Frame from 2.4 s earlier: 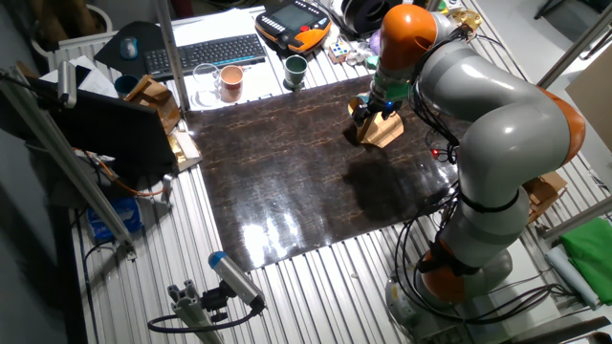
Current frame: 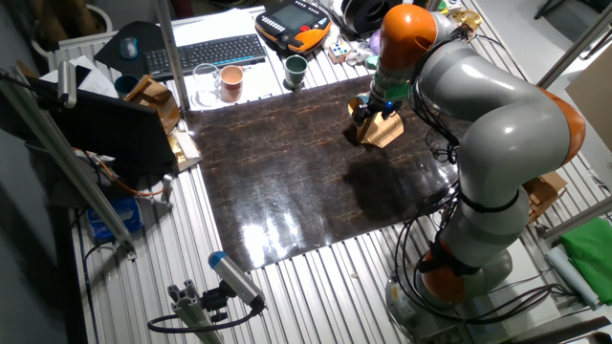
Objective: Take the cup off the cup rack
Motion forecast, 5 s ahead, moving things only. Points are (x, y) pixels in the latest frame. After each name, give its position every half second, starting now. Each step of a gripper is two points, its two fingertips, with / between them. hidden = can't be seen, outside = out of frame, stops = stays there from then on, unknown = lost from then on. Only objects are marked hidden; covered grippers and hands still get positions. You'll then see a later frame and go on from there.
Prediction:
robot gripper: (360, 122)/(381, 120) (361, 122)/(382, 120) (362, 121)/(384, 120) (361, 119)/(382, 120) (359, 117)/(380, 118) (356, 116)/(376, 118) (355, 114)/(373, 118) (355, 112)/(371, 118) (356, 109)/(369, 117) stops

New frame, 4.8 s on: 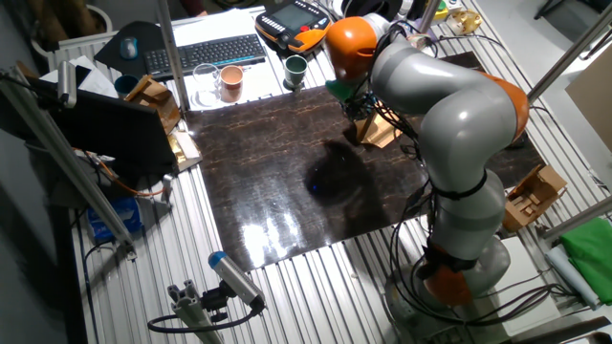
robot gripper: (356, 106)/(368, 116) (354, 108)/(366, 117) (356, 110)/(367, 120) (354, 110)/(365, 119) (348, 108)/(359, 118) (341, 103)/(351, 114) (343, 100)/(352, 111) (344, 97)/(353, 109) (349, 97)/(358, 108) stops

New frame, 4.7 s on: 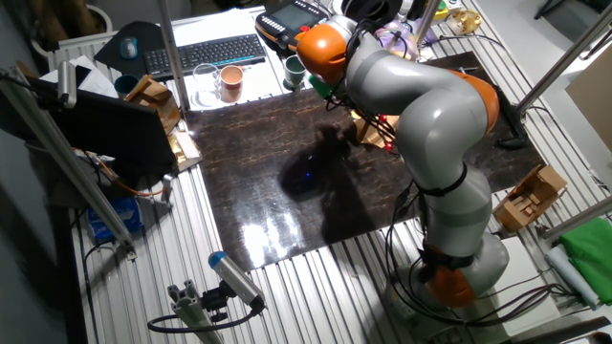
blue mug with orange interior: (360, 108) (360, 108) (360, 108) (360, 108) (360, 108) (359, 108) (360, 109) (362, 109) (361, 109) (356, 107) (346, 107)
robot gripper: (352, 98)/(361, 110) (352, 100)/(361, 112) (352, 101)/(361, 113) (353, 101)/(361, 112) (354, 103)/(359, 109) (355, 104)/(357, 107) (356, 105)/(358, 108) (358, 105)/(360, 108) (357, 105)/(359, 108) (352, 103)/(354, 106) (343, 102)/(344, 105)

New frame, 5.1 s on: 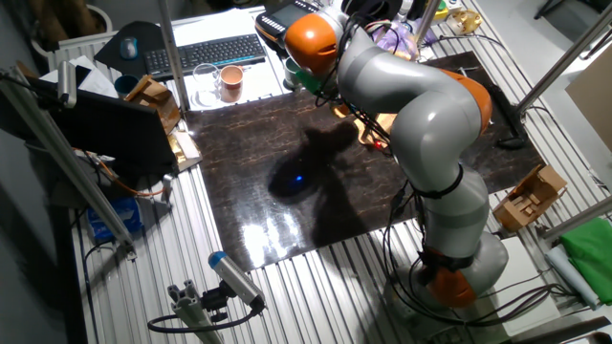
blue mug with orange interior: (344, 107) (334, 113) (320, 126) (312, 135) (310, 138) (309, 140) stops
robot gripper: (340, 102)/(342, 105) (330, 107)/(333, 109) (317, 121)/(320, 122) (309, 130)/(313, 131) (307, 133)/(311, 134) (306, 134)/(310, 135) (305, 135)/(309, 136) (305, 136)/(309, 137) (304, 135)/(309, 137) (301, 134)/(312, 136) (298, 133)/(315, 135)

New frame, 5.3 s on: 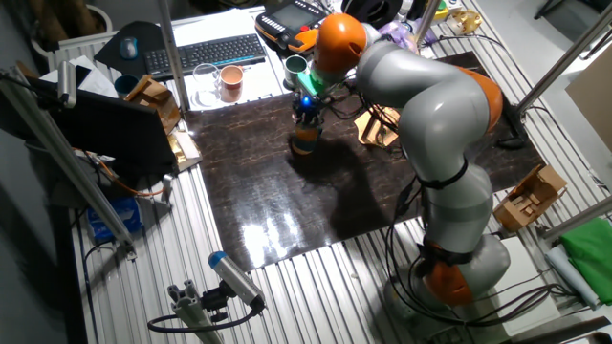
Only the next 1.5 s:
robot gripper: (296, 132)/(317, 135) (296, 125)/(318, 128) (318, 104)/(340, 108) (334, 99)/(356, 103)

